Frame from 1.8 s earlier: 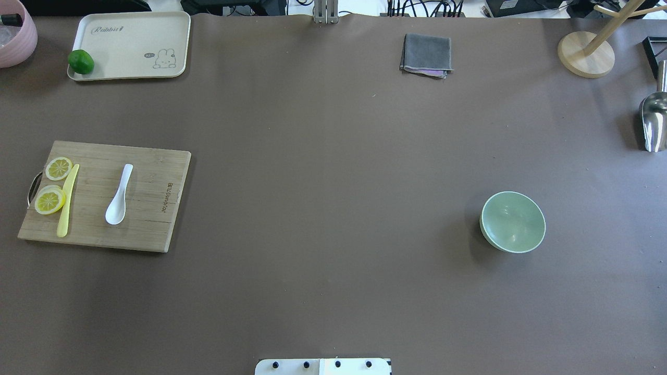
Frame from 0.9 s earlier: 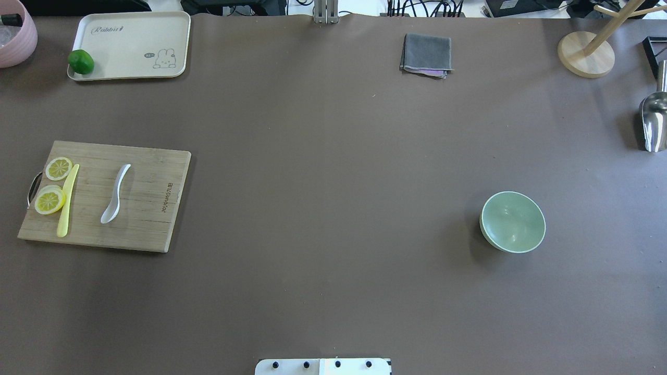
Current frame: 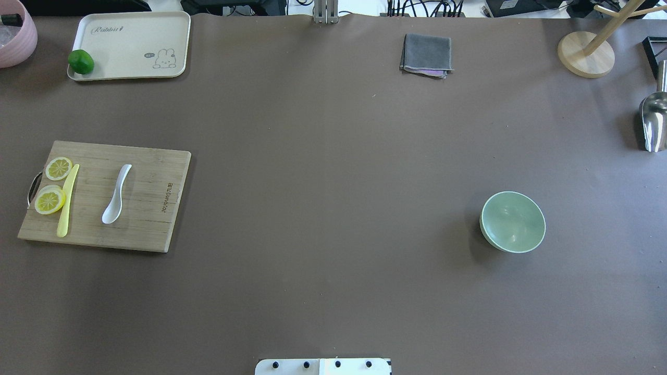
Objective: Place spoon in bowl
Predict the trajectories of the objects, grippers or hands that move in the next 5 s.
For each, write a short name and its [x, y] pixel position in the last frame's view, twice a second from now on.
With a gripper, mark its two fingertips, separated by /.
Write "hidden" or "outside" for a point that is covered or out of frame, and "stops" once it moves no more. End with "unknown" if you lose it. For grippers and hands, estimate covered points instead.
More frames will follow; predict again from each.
pale green bowl: [513, 222] [513, 222] [513, 222] [513, 222] [513, 222] [513, 222] [513, 222] [511, 223] [492, 217] [453, 208] [407, 208]
robot's left gripper: outside outside outside outside outside [34, 157]/[73, 159] [62, 163]/[101, 166] [66, 164]/[105, 167] [85, 168]/[121, 170] [113, 178]/[138, 180] [121, 181]/[132, 182]
robot's right gripper: outside outside outside outside outside [588, 178]/[626, 176] [537, 201]/[571, 199] [530, 217]/[550, 215] [529, 216]/[531, 216] [470, 201]/[472, 201] [411, 203]/[412, 203]

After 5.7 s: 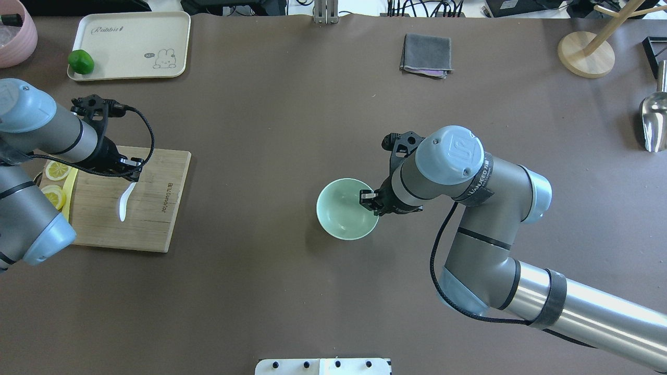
white ceramic spoon: [126, 199] [167, 188] [232, 195] [283, 201] [310, 211] [323, 210] stops
pale green bowl: [347, 208] [333, 217] [324, 219] stops
robot's left gripper: [134, 177]/[137, 177] [172, 165]/[175, 165] [239, 171]/[241, 171] [284, 177]/[286, 177] [317, 189]/[320, 188] [305, 183]/[329, 180] [207, 149]/[244, 150] [57, 134]/[93, 146] outside outside outside
robot's right gripper: [377, 211]/[378, 211] [363, 220]/[364, 220] [354, 214]/[365, 215] [378, 191]/[417, 197] [420, 188]/[459, 193] [427, 194]/[467, 200] [464, 177]/[503, 183] [569, 163]/[608, 161] outside outside outside

